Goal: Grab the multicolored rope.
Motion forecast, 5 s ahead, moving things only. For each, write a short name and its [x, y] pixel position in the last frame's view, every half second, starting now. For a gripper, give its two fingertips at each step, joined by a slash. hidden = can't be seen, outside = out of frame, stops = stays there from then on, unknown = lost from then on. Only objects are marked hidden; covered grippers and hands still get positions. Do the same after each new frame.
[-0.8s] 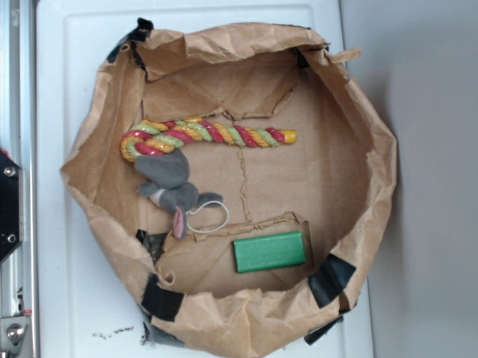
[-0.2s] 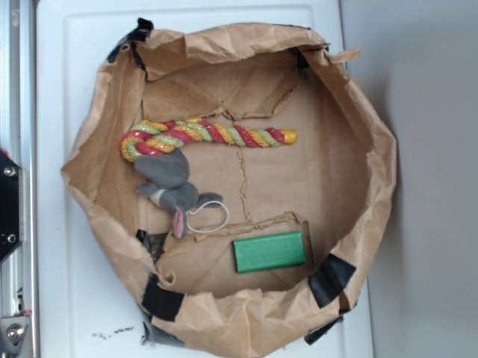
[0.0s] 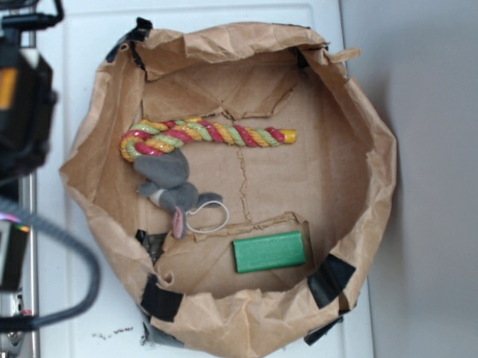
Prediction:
black robot gripper: outside outside outside [216, 203]/[226, 114] [243, 201]/[252, 116] [258, 194]/[270, 110] [259, 179]/[275, 99] [231, 164]/[245, 91] [232, 166]/[241, 101] [252, 160]/[257, 109] [257, 139]/[259, 119]

